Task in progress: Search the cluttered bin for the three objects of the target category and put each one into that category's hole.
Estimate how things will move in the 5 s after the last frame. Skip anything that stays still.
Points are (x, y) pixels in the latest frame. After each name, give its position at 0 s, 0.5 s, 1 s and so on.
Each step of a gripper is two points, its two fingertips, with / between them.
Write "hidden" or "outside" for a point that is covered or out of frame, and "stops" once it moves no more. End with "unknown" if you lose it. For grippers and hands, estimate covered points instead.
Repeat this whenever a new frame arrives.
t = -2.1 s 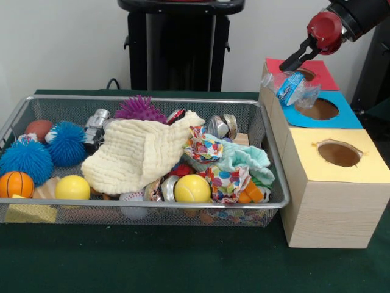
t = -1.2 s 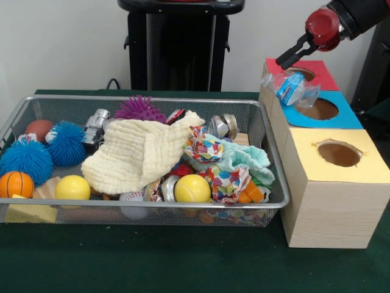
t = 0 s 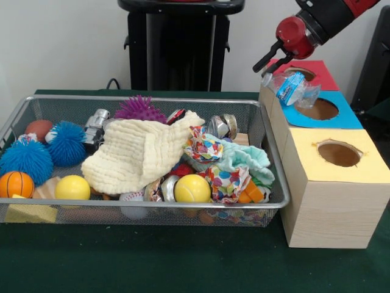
crushed clear plastic bottle with blue label: (292, 89) (292, 89) (292, 89) (292, 89) (292, 89) (292, 89) (292, 89) (292, 89) (292, 90) (293, 91) (283, 100)
gripper: (261, 75)/(256, 70) (261, 74)/(255, 70) (261, 74)/(255, 70) (261, 74)/(254, 70) (261, 75)/(254, 71) (261, 75)/(254, 71) (263, 74)/(257, 69) (271, 74)/(266, 69) (290, 80)/(285, 75) (307, 86)/(303, 80) (308, 82)/(304, 76)

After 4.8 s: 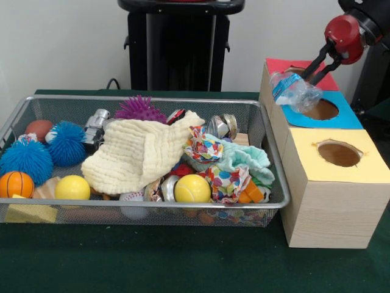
crushed clear plastic bottle with blue label: (294, 92) (265, 112) (246, 138) stops
gripper: (309, 84)/(305, 78) (309, 82)/(304, 75) (312, 79)/(304, 72) (312, 75)/(302, 66) (313, 58)/(302, 47) (301, 50)/(284, 38) (264, 62)/(240, 53) (247, 78)/(223, 71) (263, 91)/(242, 87) (273, 103)/(254, 100) (256, 108)/(236, 106)

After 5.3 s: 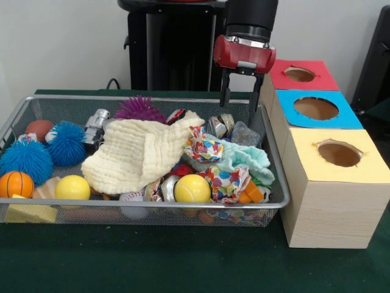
crushed clear plastic bottle with blue label: (246, 138) (246, 138) (246, 138) (244, 138) (245, 139) (246, 139) (246, 139) (245, 139) (243, 138) (237, 137) (232, 137)
crushed silver can: (220, 126) (220, 126) (220, 126) (220, 126) (219, 125) (220, 125) (220, 125) (217, 124) (215, 124) (212, 124) (210, 125)
gripper: (246, 109)/(226, 106) (253, 115)/(235, 113) (244, 119)/(228, 118) (233, 123)/(217, 122) (228, 125)/(211, 123) (245, 123)/(227, 122) (260, 120)/(242, 119) (252, 132)/(234, 132) (250, 141)/(233, 141) (248, 149)/(232, 150) (232, 153)/(232, 153)

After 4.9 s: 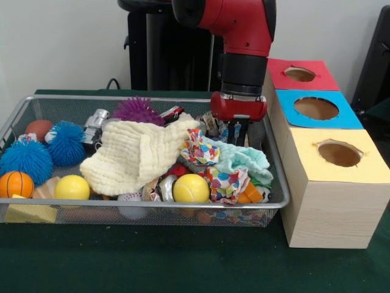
crushed clear plastic bottle with blue label: (232, 137) (233, 135) (235, 129) (242, 115) (253, 101) (257, 82) (283, 69) (309, 69) (308, 78) (304, 83) (309, 87)
crushed silver can: (210, 125) (211, 125) (215, 126) stops
gripper: (232, 153)/(232, 153) (233, 153)/(233, 153) (234, 139)/(234, 139) (245, 125)/(245, 125) (254, 110)/(254, 110) (255, 90)/(255, 90) (285, 77)/(285, 77) (315, 77)/(315, 77) (312, 85)/(312, 85) (308, 91)/(308, 91) (315, 95)/(315, 95)

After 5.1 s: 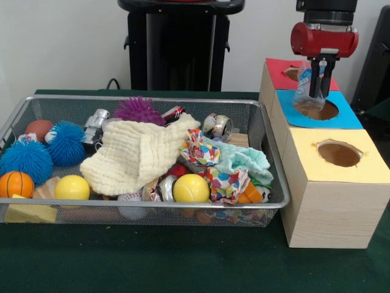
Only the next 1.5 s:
crushed clear plastic bottle with blue label: (310, 88) (311, 89) (315, 92) (322, 96)
gripper: (316, 96)/(316, 96) (317, 97)/(317, 97) (319, 99)/(319, 99) (329, 104)/(329, 104)

